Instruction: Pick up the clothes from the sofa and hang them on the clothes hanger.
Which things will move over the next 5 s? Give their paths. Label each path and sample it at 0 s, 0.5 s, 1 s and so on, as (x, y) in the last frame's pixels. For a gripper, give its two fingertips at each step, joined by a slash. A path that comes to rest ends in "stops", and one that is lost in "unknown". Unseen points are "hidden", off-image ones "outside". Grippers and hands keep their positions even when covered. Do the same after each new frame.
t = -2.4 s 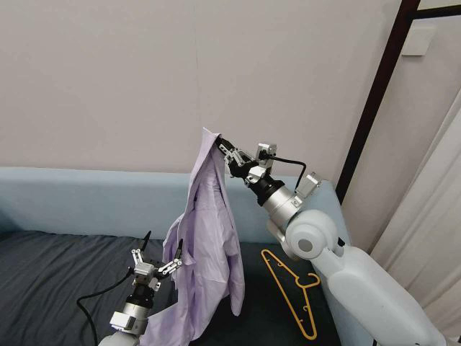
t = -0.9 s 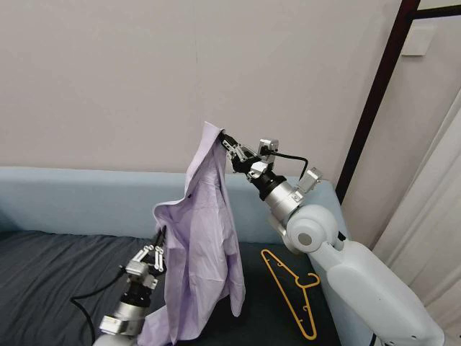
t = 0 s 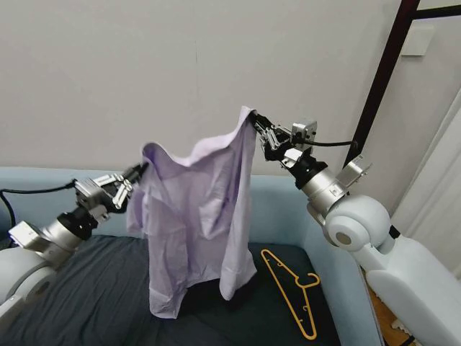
lavender shirt: (198, 213) (216, 239) (199, 224) (199, 248) (198, 211) (211, 211) (210, 236) (207, 281) (205, 282) stops
robot's left gripper: (148, 170)/(148, 170) (157, 220)/(157, 220) (133, 172)/(133, 172) (156, 213)/(156, 213) (119, 121)/(119, 121) (129, 136)/(129, 136) (140, 169)/(140, 169) (172, 231)/(172, 231) (164, 224)/(164, 224) (160, 219)/(161, 219) (159, 215)/(159, 215)
robot's right gripper: (253, 115)/(253, 115) (253, 136)/(253, 136) (258, 120)/(258, 121) (257, 204)/(257, 204) (282, 115)/(282, 115) (288, 128)/(288, 128) (286, 174)/(286, 174) (239, 221)/(239, 221) (264, 267)/(253, 267) (308, 281)/(285, 282) (314, 285)/(291, 285)

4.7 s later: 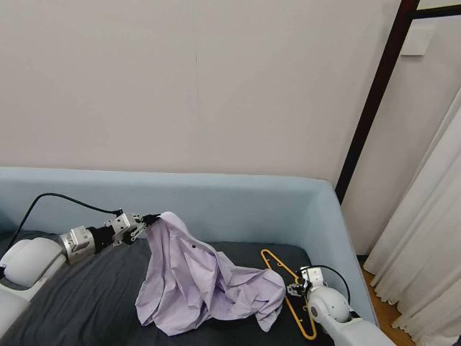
orange clothes hanger: (294, 292) (294, 292) (294, 292) (293, 292) (289, 269) (270, 238) (238, 243) (230, 241) (241, 241) (240, 242) (242, 245)
robot's left gripper: (159, 216)/(159, 216) (157, 215)/(157, 215) (158, 215)/(158, 216) (159, 216)/(159, 216) (159, 215)/(159, 215) (154, 212)/(154, 212) (156, 211)/(156, 211) (165, 208)/(165, 208) (166, 208)/(166, 208) (182, 214)/(182, 214) (193, 239)/(193, 239)
robot's right gripper: (315, 281)/(292, 283) (315, 289)/(292, 289) (314, 295)/(300, 296) (306, 299)/(305, 299) (309, 267)/(308, 267) (296, 245)/(294, 246) (268, 248)/(267, 249) (257, 239)/(256, 240) (270, 241)/(269, 241) (263, 243)/(263, 244) (269, 246)/(268, 247)

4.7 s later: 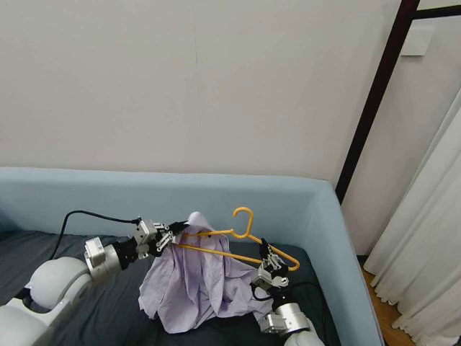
lavender shirt: (205, 282) (206, 285) (208, 285) (210, 281) (210, 281) (213, 274) (211, 277) (210, 276) (209, 271) (208, 268) (205, 272)
orange clothes hanger: (237, 242) (246, 247) (250, 248) (245, 242) (254, 237) (247, 234) (240, 244) (233, 240) (228, 237) (225, 230) (220, 234)
robot's left gripper: (188, 226)/(188, 226) (189, 231)/(189, 231) (206, 243)/(206, 243) (206, 253)/(206, 253) (204, 233)/(204, 233) (220, 238)/(220, 238) (221, 222)/(221, 222) (216, 228)/(216, 228) (230, 226)/(230, 226) (231, 232)/(232, 232) (195, 220)/(209, 236)
robot's right gripper: (263, 242)/(262, 242) (273, 246)/(272, 246) (277, 248)/(276, 249) (271, 243)/(270, 244) (279, 240)/(278, 241) (267, 238)/(266, 239) (267, 243)/(266, 243) (261, 236)/(260, 236) (253, 237)/(252, 238) (253, 230)/(252, 231) (265, 222)/(264, 223)

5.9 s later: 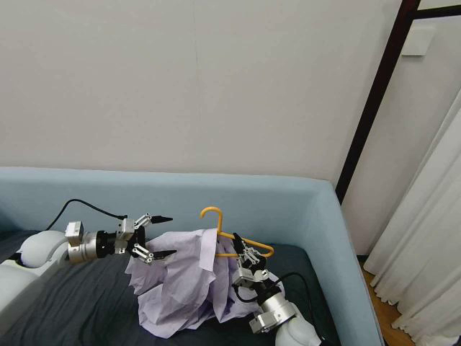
lavender shirt: (198, 280) (199, 282) (200, 282) (200, 280) (200, 278) (201, 278) (201, 278) (202, 278) (202, 278) (209, 271) (212, 267)
orange clothes hanger: (211, 242) (208, 241) (206, 238) (204, 229) (202, 221) (202, 222) (202, 221) (203, 222) (203, 221) (202, 221) (202, 227)
robot's left gripper: (172, 220)/(176, 249) (182, 231)/(184, 252) (187, 240)/(188, 247) (187, 241)/(187, 241) (179, 232)/(179, 233) (179, 232)/(179, 233) (179, 231)/(179, 232) (180, 233)/(181, 233) (181, 231)/(181, 232) (180, 232)/(180, 233) (182, 236)/(182, 237)
robot's right gripper: (236, 237)/(235, 238) (232, 235)/(231, 236) (232, 232)/(231, 232) (232, 228)/(227, 232) (249, 246)/(232, 262) (263, 249)/(252, 270) (249, 252)/(243, 271) (245, 258)/(243, 264) (248, 255)/(248, 255) (260, 219)/(260, 219) (267, 205)/(267, 205)

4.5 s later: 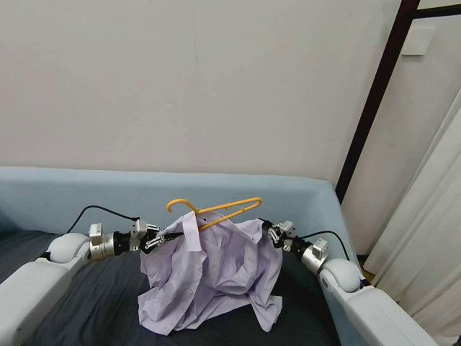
lavender shirt: (209, 271) (212, 267) (214, 260) (214, 255) (214, 255) (214, 258) (215, 260) (213, 260) (212, 260) (214, 263) (214, 264)
orange clothes hanger: (202, 221) (202, 227) (199, 225) (195, 220) (197, 219) (204, 218) (211, 217) (209, 213) (209, 213) (212, 217) (213, 220)
robot's left gripper: (180, 232)/(180, 233) (182, 236)/(182, 237) (178, 233)/(178, 234) (173, 233)/(173, 233) (174, 230)/(174, 230) (178, 236)/(178, 236) (193, 232)/(193, 232) (188, 223)/(189, 224) (190, 229)/(190, 230) (193, 233)/(193, 233) (192, 235)/(193, 235)
robot's right gripper: (260, 219)/(260, 219) (267, 205)/(267, 205) (263, 185)/(263, 185) (262, 178)/(262, 178) (270, 178)/(270, 178) (249, 184)/(249, 184) (243, 230)/(243, 230) (269, 237)/(259, 244) (246, 221)/(223, 241) (251, 213)/(230, 226) (252, 215)/(245, 220)

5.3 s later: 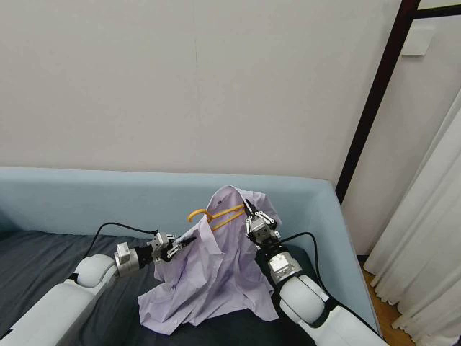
lavender shirt: (215, 265) (214, 265) (215, 266) (216, 266) (215, 271) (215, 277) (217, 280) stops
orange clothes hanger: (214, 222) (213, 224) (211, 224) (212, 227) (208, 233) (210, 237) (213, 239) (215, 243) (218, 247) stops
robot's left gripper: (193, 237)/(193, 237) (196, 238)/(197, 238) (196, 240)/(196, 241) (193, 237)/(193, 238) (190, 241)/(190, 241) (186, 242)/(186, 242) (190, 243)/(190, 244) (193, 247)/(192, 247) (197, 249)/(197, 250) stops
robot's right gripper: (247, 204)/(247, 204) (214, 226)/(213, 226) (225, 216)/(220, 221) (219, 215)/(200, 233) (256, 193)/(232, 212) (256, 225)/(247, 255) (258, 230)/(253, 260) (256, 233)/(253, 263) (235, 239)/(232, 269) (235, 234)/(233, 261) (237, 249)/(237, 260)

